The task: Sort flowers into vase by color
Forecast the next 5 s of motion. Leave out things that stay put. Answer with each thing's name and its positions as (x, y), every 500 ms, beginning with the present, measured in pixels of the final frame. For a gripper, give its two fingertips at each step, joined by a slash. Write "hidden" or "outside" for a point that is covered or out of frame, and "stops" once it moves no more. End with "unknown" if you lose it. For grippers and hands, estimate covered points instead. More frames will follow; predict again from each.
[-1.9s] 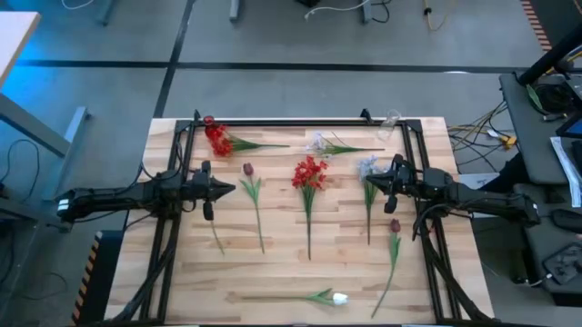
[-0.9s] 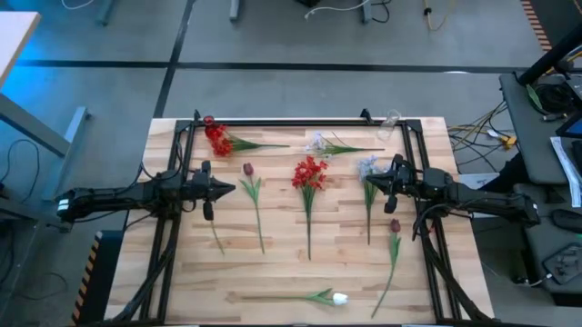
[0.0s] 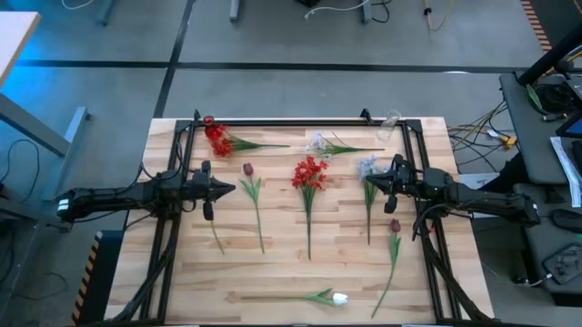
pale blue flower bunch: (369, 193) (369, 193) (369, 193) (369, 193) (367, 193) (363, 192) (358, 187) (347, 150) (369, 105) (390, 102) (411, 99)
robot's right gripper: (365, 179)/(365, 179) (365, 175)/(365, 175) (370, 184)/(371, 184) (369, 198)/(377, 194) (361, 203)/(372, 200) (360, 205)/(366, 203) (358, 194)/(359, 194) (342, 160)/(343, 159) (365, 102)/(367, 102) (392, 87)/(394, 87) (407, 95)/(408, 95)

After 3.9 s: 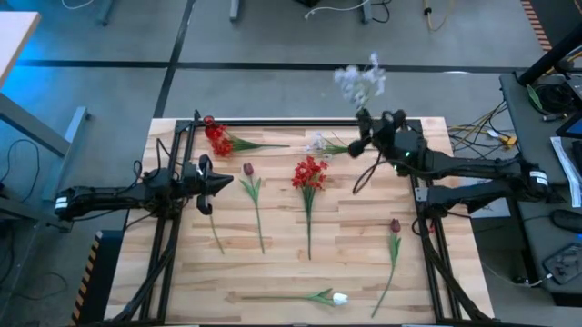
pale blue flower bunch: (365, 105) (386, 102) (407, 99) (427, 96) (424, 92) (421, 91) (411, 87) (403, 88) (404, 93) (399, 98) (393, 100)
robot's right gripper: (358, 112)/(360, 112) (390, 87)/(391, 87) (404, 94)/(405, 93) (410, 92)/(411, 92) (408, 89)/(409, 89) (405, 90)/(406, 90) (398, 87)/(399, 87) (396, 90)/(397, 90) (397, 96)/(401, 97) (392, 97)/(400, 98) (385, 103)/(393, 102)

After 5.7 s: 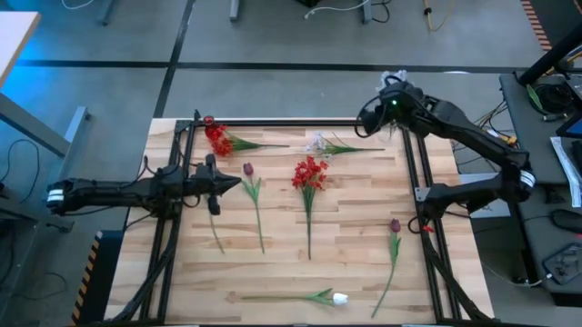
dark red tulip: (256, 204) (256, 204) (256, 204) (256, 204) (256, 204) (253, 192) (249, 173) (241, 152) (227, 129) (207, 104) (202, 90)
white tulip: (209, 208) (209, 208) (209, 208) (209, 208) (209, 208) (209, 208) (209, 208) (205, 207) (193, 205) stops
robot's left gripper: (241, 180)/(241, 180) (241, 176)/(241, 176) (249, 181)/(249, 181) (251, 190)/(251, 190) (246, 182)/(252, 185) (250, 177)/(256, 179) (260, 174)/(263, 176) (266, 163)/(266, 163) (240, 117)/(240, 117) (202, 80)/(202, 80) (197, 67)/(197, 67)
robot's right gripper: (376, 107)/(380, 105) (373, 113)/(373, 113) (349, 144)/(349, 143) (331, 174)/(331, 174) stops

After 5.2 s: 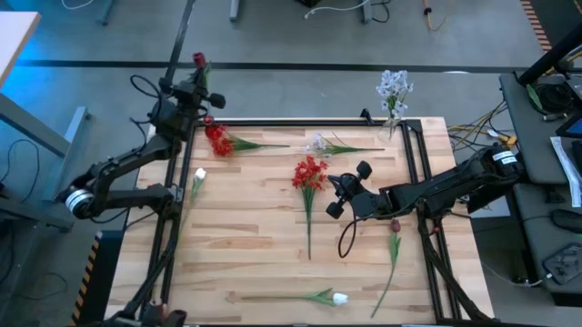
dark red tulip: (204, 87) (202, 95) (200, 101) (207, 98) (216, 93) stops
robot's left gripper: (202, 68)/(202, 68) (198, 80)/(198, 80) (197, 87)/(197, 87) (193, 90)/(202, 92) (192, 95)/(203, 99) (232, 136)/(237, 142) (252, 187)/(253, 189) (219, 203)/(220, 205) (199, 201)/(205, 207) (192, 182)/(200, 188) (200, 183)/(207, 188)

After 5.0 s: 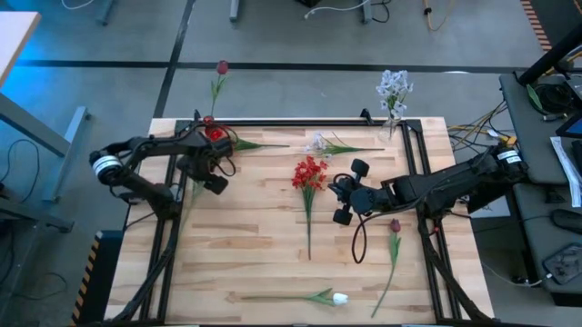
robot's left gripper: (200, 183)/(207, 188) (207, 182)/(208, 183) (199, 184)/(202, 186) (198, 170)/(207, 179) (194, 174)/(202, 183) (195, 178)/(200, 184) (225, 161)/(225, 161) (251, 163)/(251, 163) (220, 173)/(223, 177) (203, 181)/(208, 186) (202, 179)/(207, 184)

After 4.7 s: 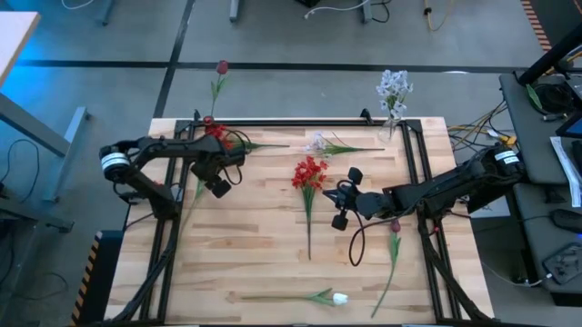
white tulip: (195, 201) (195, 201) (194, 198) (200, 197) (207, 196) (241, 187) (270, 182) (277, 194) (289, 196) (309, 191) (329, 185)
robot's left gripper: (201, 178)/(206, 184) (205, 182)/(210, 187) (202, 178)/(207, 182) (203, 178)/(207, 181) (217, 182)/(217, 182) (254, 172)/(254, 172) (273, 178)/(273, 178) (277, 189)/(277, 189) (281, 194)/(281, 194) (279, 194)/(277, 204) (263, 193)/(261, 207)
robot's right gripper: (322, 193)/(322, 193) (323, 193)/(323, 193) (323, 193)/(323, 193) (323, 193)/(323, 193) (323, 192)/(323, 192) (318, 202)/(318, 202) (300, 209)/(301, 203) (281, 201)/(284, 190) (275, 197)/(276, 194) (280, 193)/(280, 193) (309, 170)/(309, 170)

